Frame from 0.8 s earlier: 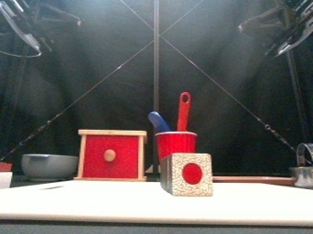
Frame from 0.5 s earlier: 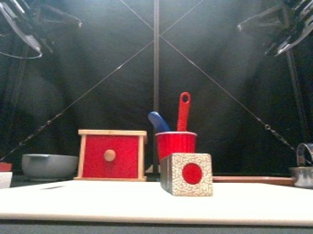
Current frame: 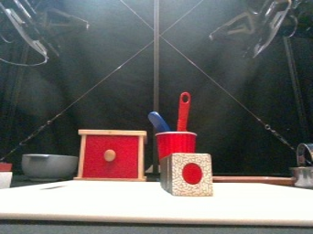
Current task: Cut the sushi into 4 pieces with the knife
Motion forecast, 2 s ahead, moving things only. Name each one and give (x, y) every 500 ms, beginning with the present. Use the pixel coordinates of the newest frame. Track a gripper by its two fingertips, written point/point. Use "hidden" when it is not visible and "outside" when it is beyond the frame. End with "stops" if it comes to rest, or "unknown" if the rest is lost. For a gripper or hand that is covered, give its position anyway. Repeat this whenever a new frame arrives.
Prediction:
left gripper: (89, 26)/(59, 55) (92, 39)/(61, 65) (92, 46)/(61, 70) (92, 49)/(60, 71) (91, 51)/(59, 73)
right gripper: (210, 37)/(241, 57) (188, 47)/(212, 57) (178, 64)/(196, 68) (177, 85)/(191, 88) (176, 106)/(186, 107)

